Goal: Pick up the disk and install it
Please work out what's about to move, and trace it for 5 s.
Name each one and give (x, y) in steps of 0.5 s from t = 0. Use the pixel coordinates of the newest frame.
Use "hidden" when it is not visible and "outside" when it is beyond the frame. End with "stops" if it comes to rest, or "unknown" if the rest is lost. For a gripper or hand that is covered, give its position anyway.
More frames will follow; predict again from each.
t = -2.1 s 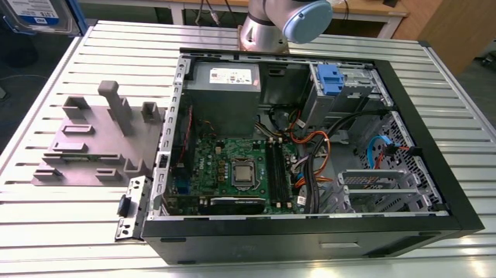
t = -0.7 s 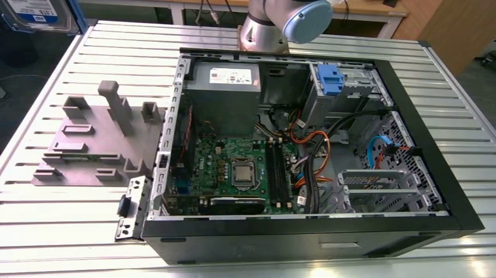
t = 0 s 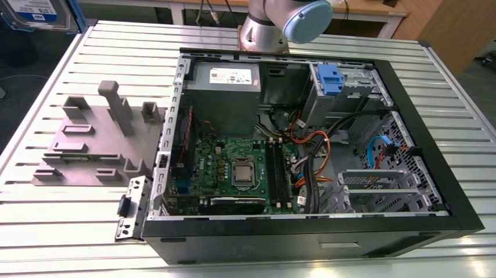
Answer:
hard disk in blue caddy: (40, 11) (40, 11) (39, 11) (39, 10) (39, 10) (39, 10) (38, 10) (38, 10) (42, 10) (46, 11) (51, 11)

